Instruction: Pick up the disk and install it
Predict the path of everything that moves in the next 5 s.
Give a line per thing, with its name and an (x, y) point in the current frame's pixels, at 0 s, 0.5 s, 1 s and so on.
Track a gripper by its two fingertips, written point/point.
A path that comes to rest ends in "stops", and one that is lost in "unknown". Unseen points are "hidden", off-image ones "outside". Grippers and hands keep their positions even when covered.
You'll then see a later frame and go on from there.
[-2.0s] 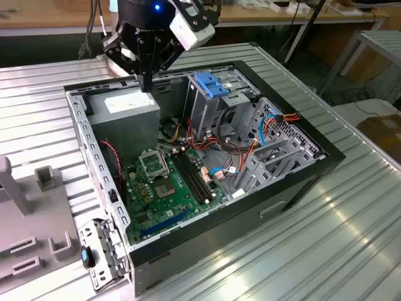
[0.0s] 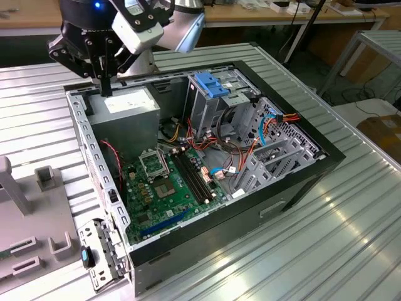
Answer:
gripper: (106, 95)/(106, 95) (87, 97)/(87, 97) (68, 98)/(67, 98) (49, 98)/(49, 98) (14, 103)/(14, 103) outside outside outside outside stops

